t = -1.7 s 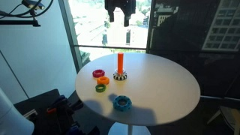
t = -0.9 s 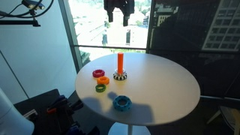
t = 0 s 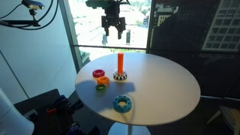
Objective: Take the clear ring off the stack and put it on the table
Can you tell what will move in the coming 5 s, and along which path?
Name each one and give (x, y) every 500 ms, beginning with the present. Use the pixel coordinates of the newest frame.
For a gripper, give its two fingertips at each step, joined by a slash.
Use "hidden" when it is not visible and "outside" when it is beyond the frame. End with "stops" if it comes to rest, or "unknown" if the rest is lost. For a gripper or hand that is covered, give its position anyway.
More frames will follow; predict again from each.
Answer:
gripper: (119, 40)/(108, 37) (118, 50)/(108, 46) (118, 50)/(108, 47) (115, 58)/(106, 54) (116, 67)/(107, 63) (116, 71)/(108, 66) (119, 71)/(112, 66) (122, 70)/(115, 66) (122, 70)/(116, 66) (120, 71)/(113, 66) (118, 74)/(111, 68)

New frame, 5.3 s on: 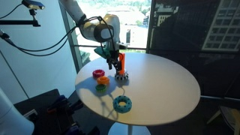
clear ring: (121, 72) (121, 72) (121, 72) (122, 72) (123, 71) (124, 70) (126, 71) (127, 71) (128, 71) (129, 71) (130, 70)
orange peg with striped base: (121, 68) (122, 68) (122, 68) (122, 68) (123, 68) (124, 67) (126, 67) (127, 68) (128, 68) stops
gripper: (117, 75)/(111, 70) (118, 77)/(111, 72) (120, 76)/(113, 71) (121, 77)/(114, 72) (123, 75)/(117, 70) (125, 75)/(119, 70) (126, 77)/(120, 72) (127, 76)/(121, 71) (129, 76)/(123, 71) (130, 76)/(124, 71) (131, 75)/(125, 70)

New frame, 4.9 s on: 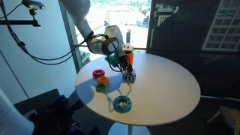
clear ring: (130, 71) (130, 67) (130, 56) (127, 44) (118, 47) (112, 53) (112, 65) (112, 73) (112, 80) (111, 84) (110, 89)
gripper: (131, 75)/(125, 71) (131, 71)/(126, 67) (131, 60)/(125, 56) (129, 48)/(123, 44) (119, 49)/(112, 44) (114, 57)/(107, 53) (115, 68)/(107, 64) (115, 77)/(106, 73) (116, 84)/(107, 80) (115, 90)/(104, 86) (114, 92)/(104, 88)

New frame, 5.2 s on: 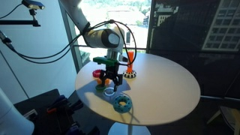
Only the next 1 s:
gripper: (115, 92)/(104, 87) (114, 84)/(102, 80) (115, 68)/(103, 64)

